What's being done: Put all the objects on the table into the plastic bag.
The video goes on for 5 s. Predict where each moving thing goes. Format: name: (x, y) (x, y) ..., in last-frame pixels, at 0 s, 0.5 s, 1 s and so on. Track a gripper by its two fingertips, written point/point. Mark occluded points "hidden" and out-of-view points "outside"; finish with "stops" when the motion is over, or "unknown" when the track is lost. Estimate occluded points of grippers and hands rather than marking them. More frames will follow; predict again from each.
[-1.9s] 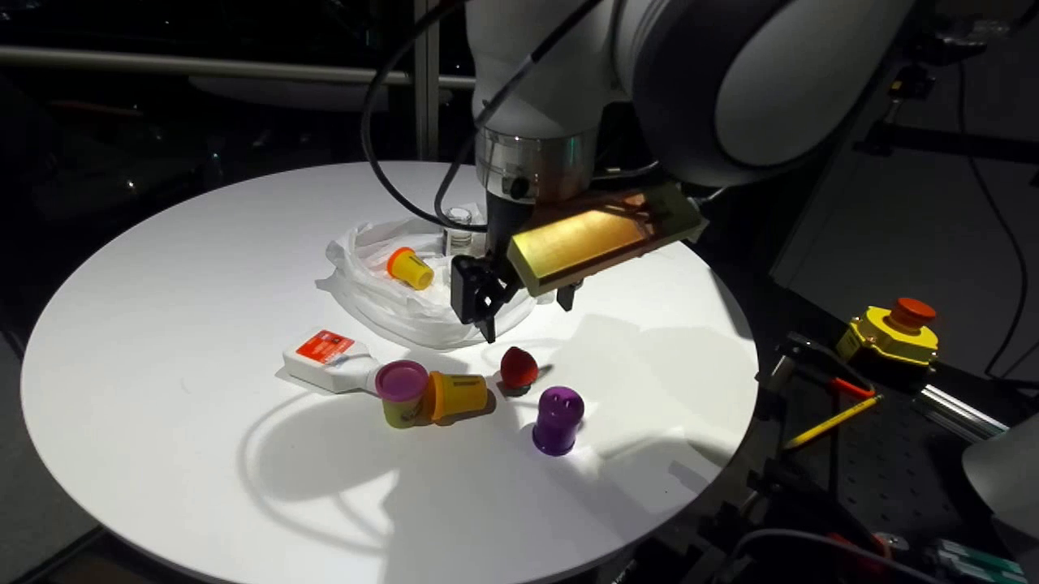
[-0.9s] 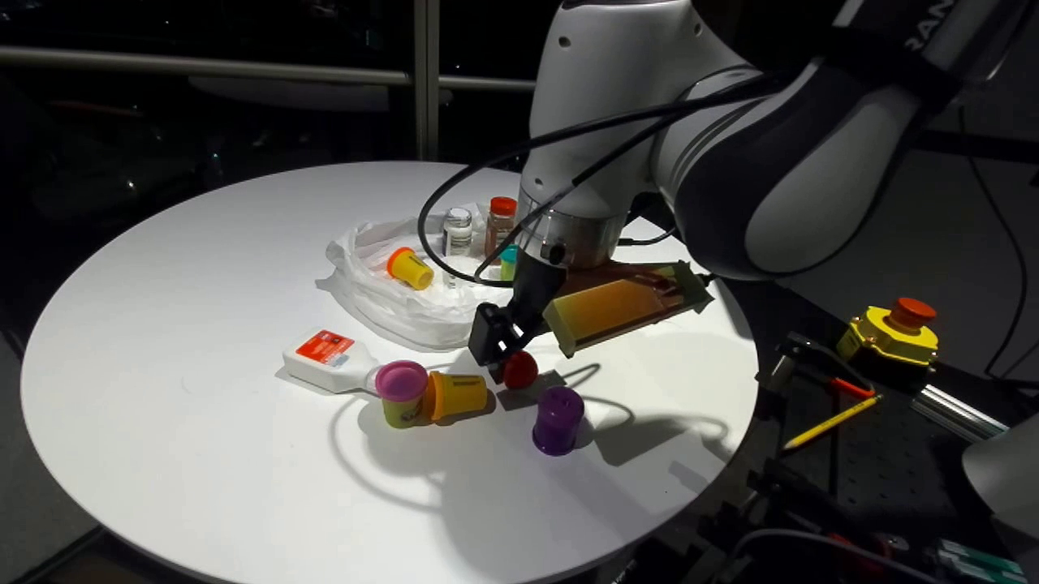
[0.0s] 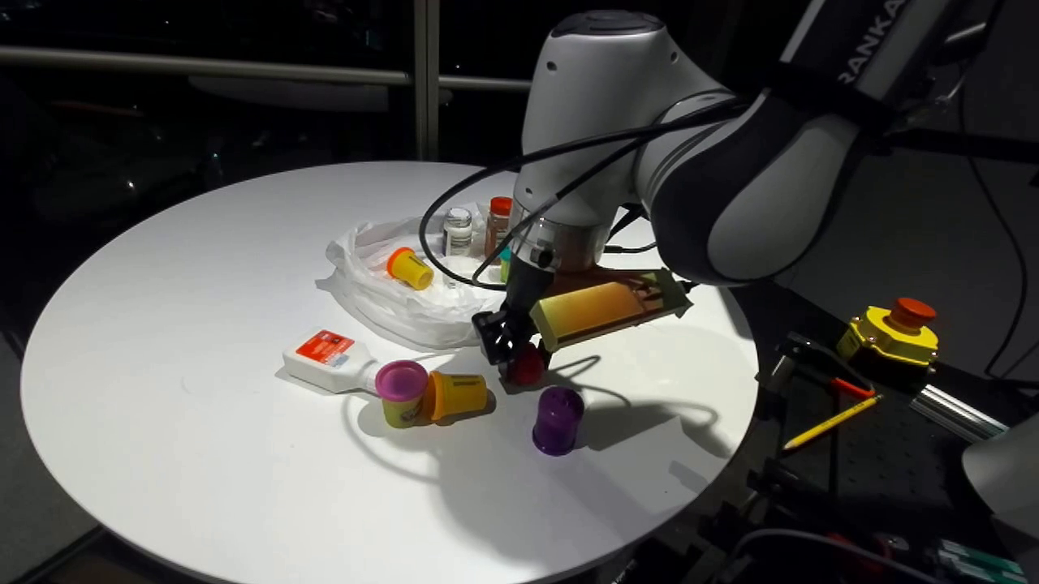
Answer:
red toy strawberry: (523, 367) (503, 292) (491, 253) (490, 270) (489, 286) (490, 286) hidden (492, 286) stops
purple plastic cup: (557, 420) (557, 420) (557, 420) (557, 420) (557, 420) (557, 420) (557, 420) (557, 420) (558, 417) (557, 393) (510, 238)
gripper: (538, 365)/(506, 376) (513, 290)/(478, 296) (505, 254)/(472, 256) (507, 272)/(471, 275) (519, 259)/(457, 267) (562, 296)/(487, 323) (584, 340)/(510, 370) (602, 379)/(529, 412) (592, 404)/(537, 430) (583, 388)/(547, 405) (530, 226)/(492, 236)

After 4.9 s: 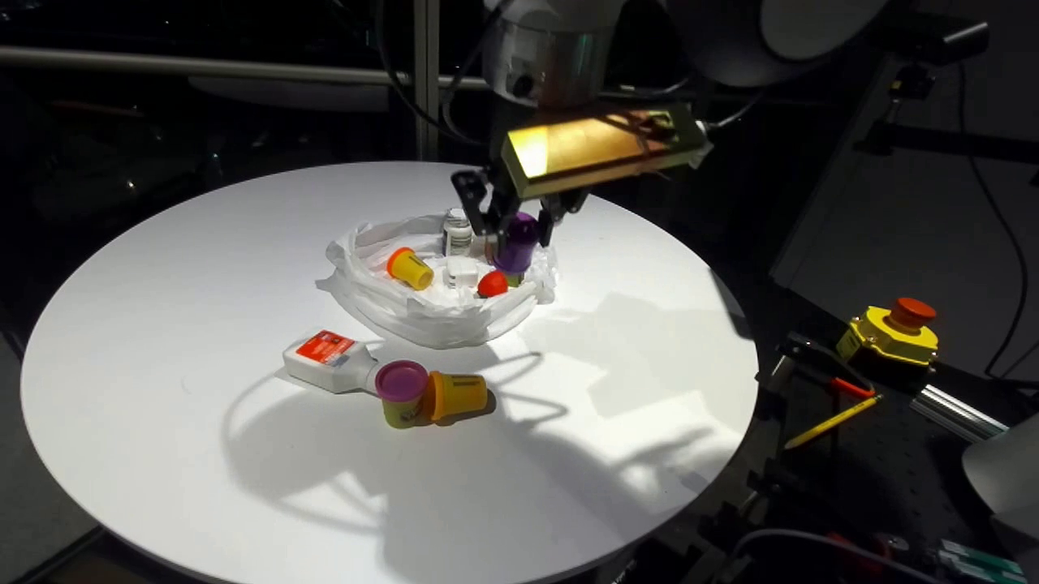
purple plastic cup: (516, 243) (468, 209) (445, 269) (440, 281) (437, 292) (437, 292) hidden hidden hidden (437, 292) (437, 292)
yellow tub with pink lid: (401, 393) (401, 393) (401, 393) (401, 393) (401, 393) (402, 394) (400, 398) (403, 377) (413, 306) (424, 234) (444, 196)
gripper: (540, 244)/(501, 255) (489, 208)/(452, 212) (465, 272)/(429, 274) (465, 294)/(419, 298) (461, 264)/(387, 281) (436, 312)/(353, 351) (438, 363)/(371, 420) (421, 374)/(384, 409) (426, 342)/(393, 373) (437, 223)/(401, 242) (466, 187)/(432, 198)

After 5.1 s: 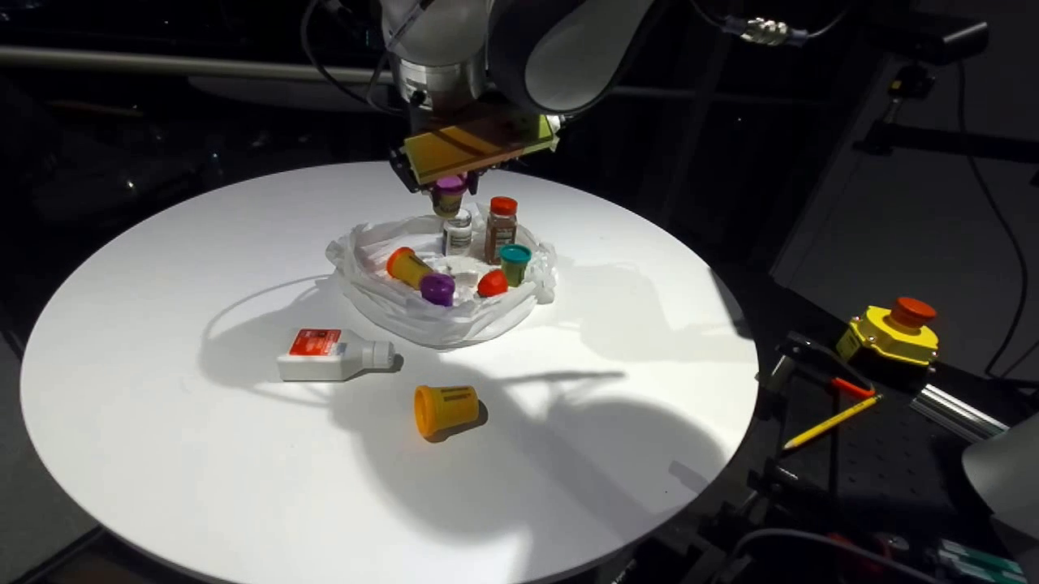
yellow tub with pink lid: (448, 195) (444, 223) (430, 235) (426, 244) hidden hidden hidden hidden hidden hidden hidden
yellow tub with yellow-orange lid: (445, 409) (445, 409) (445, 409) (445, 409) (445, 409) (445, 409) (445, 409) (445, 409) (443, 409) (422, 307) (438, 274)
gripper: (469, 189)/(435, 200) (464, 222)/(433, 229) (450, 230)/(416, 235) (444, 194)/(383, 207) (445, 251)/(372, 293) (486, 356)/(435, 433) (483, 369)/(465, 455) (457, 366)/(451, 449) (441, 386)/(438, 431) (425, 296)/(411, 327) (437, 202)/(413, 222)

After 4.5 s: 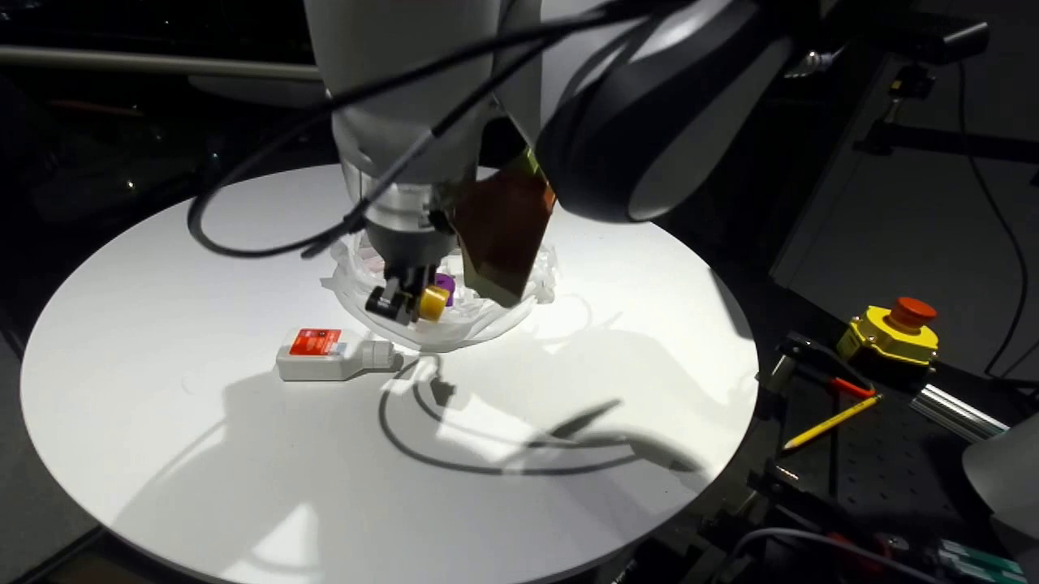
yellow tub with yellow-orange lid: (420, 300) (439, 272) (458, 245) (462, 238) (458, 243) hidden hidden hidden hidden (458, 243) (458, 244)
white bottle with red label: (331, 354) (331, 354) (331, 354) (331, 354) (331, 354) (331, 354) (331, 354) (330, 353) (313, 317) (334, 238) (403, 207)
gripper: (422, 286)/(408, 317) (439, 201)/(416, 220) (473, 215)/(449, 227) (476, 217)/(430, 236) (421, 209)/(353, 242) (405, 287)/(356, 347) (390, 317)/(370, 384) (375, 335)/(370, 375) (362, 332)/(355, 358) (371, 225)/(353, 246) (450, 219)/(431, 234)

